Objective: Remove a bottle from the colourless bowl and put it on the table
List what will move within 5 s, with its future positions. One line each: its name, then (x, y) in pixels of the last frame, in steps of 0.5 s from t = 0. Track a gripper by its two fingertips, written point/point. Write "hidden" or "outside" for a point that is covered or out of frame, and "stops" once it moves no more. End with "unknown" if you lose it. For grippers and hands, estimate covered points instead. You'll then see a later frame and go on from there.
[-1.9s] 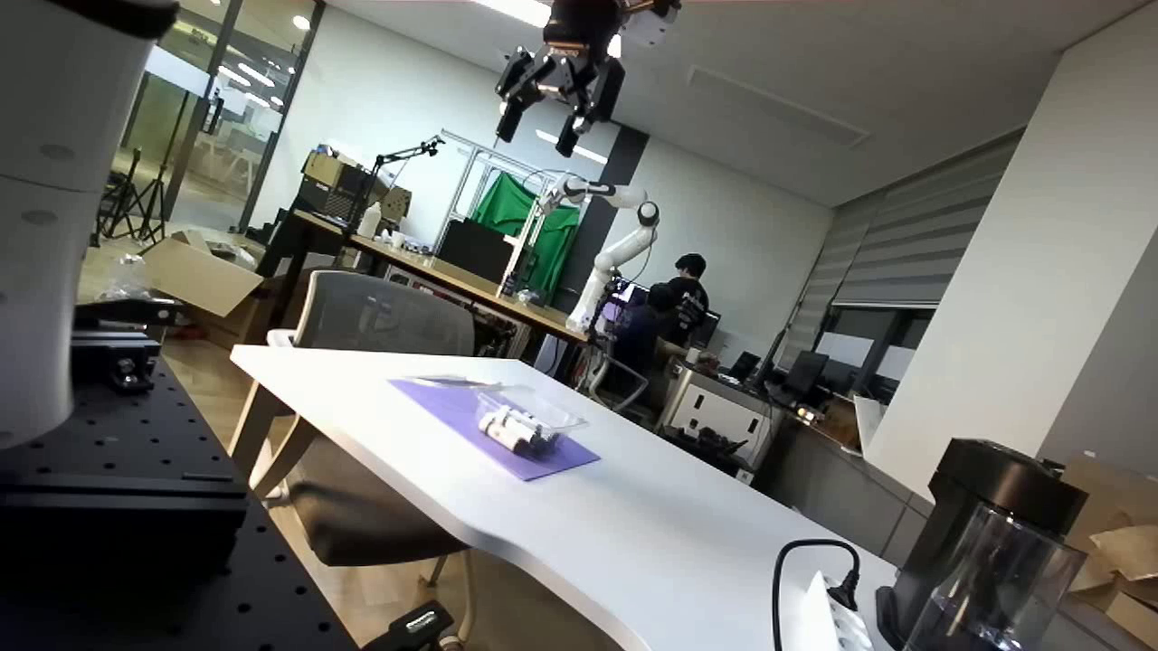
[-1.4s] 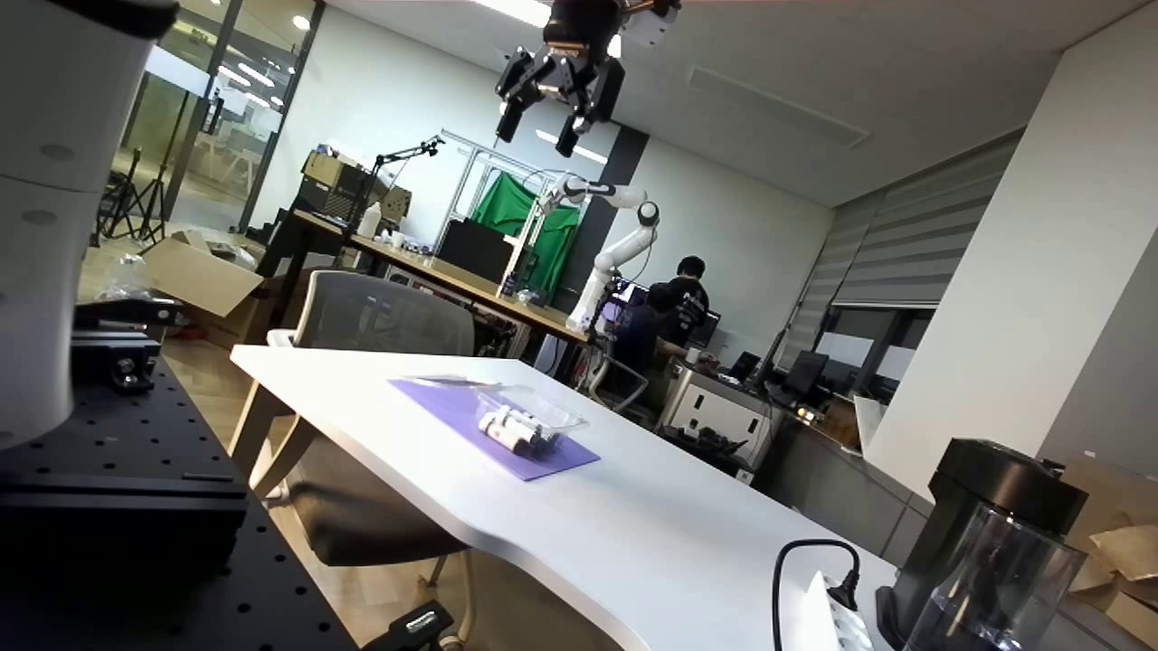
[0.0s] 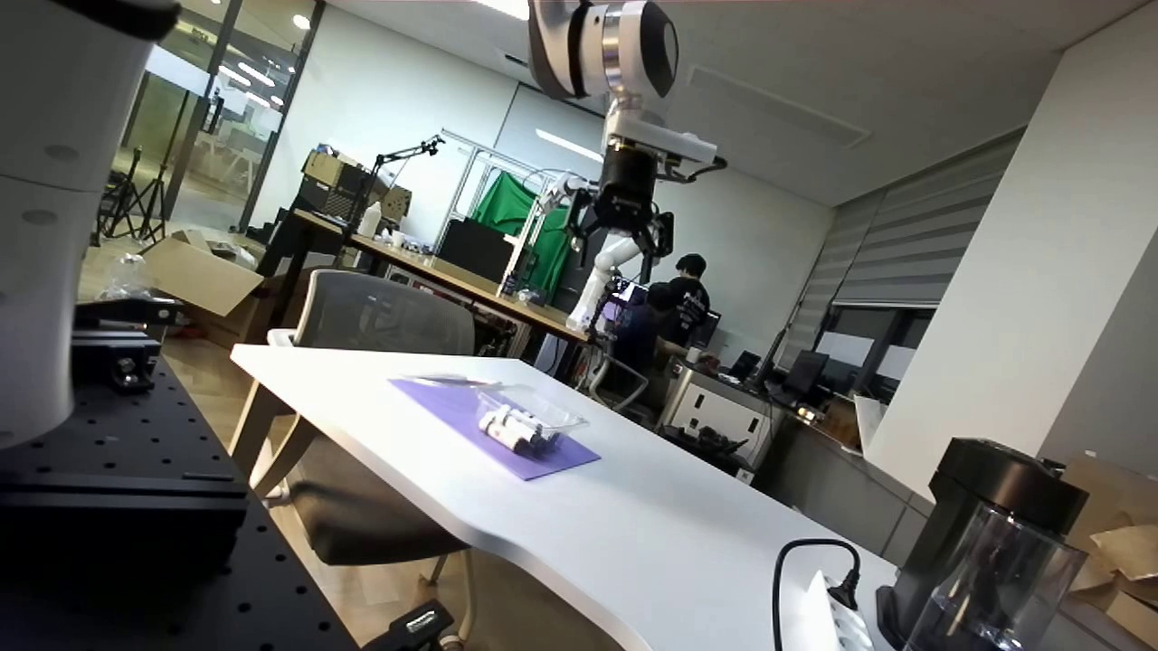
gripper: (643, 284)/(585, 271) (613, 292)/(571, 278) (614, 293)/(572, 278) (598, 303)/(563, 289) (579, 338)/(552, 331) (558, 368)/(533, 366) (547, 388)/(521, 391) (546, 405)/(518, 410) (542, 416)/(519, 421) (541, 412)/(532, 414) (536, 417)/(533, 417)

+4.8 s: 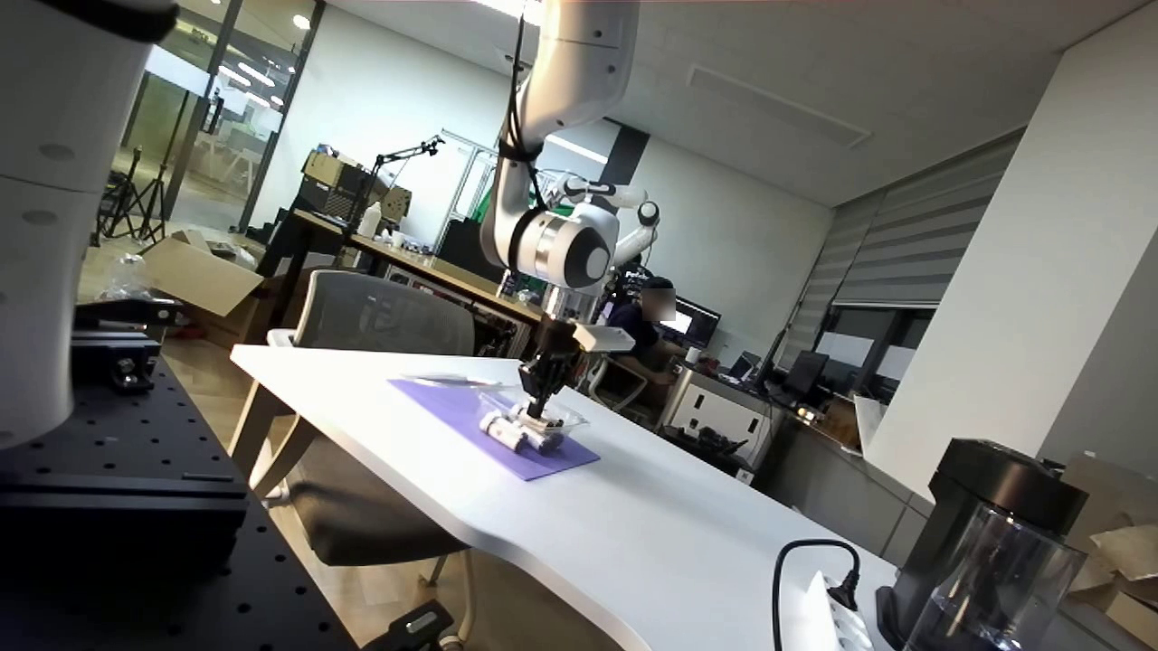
small white bottle with black cap: (534, 423) (535, 423) (537, 423) (538, 423) (542, 420) (564, 397) (627, 418) (702, 449) (698, 491) (681, 497) (677, 512)
gripper: (536, 415)/(536, 415) (540, 417)/(528, 419) (551, 409)/(523, 415) (552, 415)/(523, 421) (548, 420)/(536, 423) (563, 405)/(554, 408) (638, 374)/(627, 376) (723, 441)/(708, 442) (707, 502)/(690, 498) (686, 504)/(671, 497) (683, 519)/(670, 510)

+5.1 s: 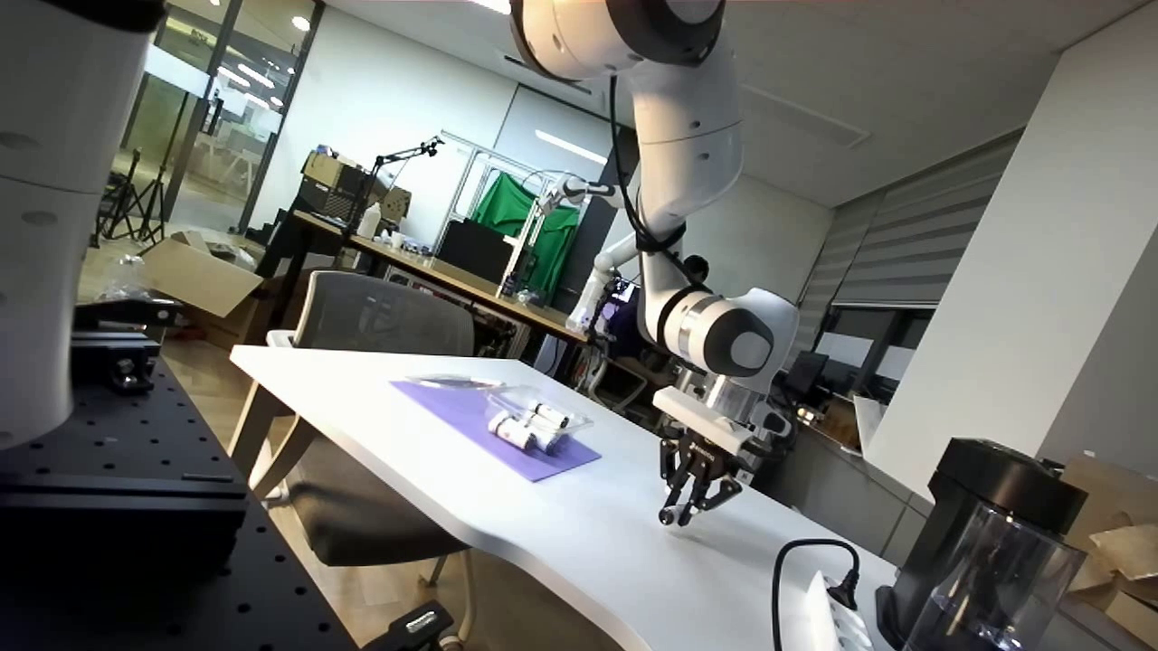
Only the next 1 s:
gripper: (684, 522)/(671, 512) (686, 528)/(673, 518) (692, 482)/(659, 458)

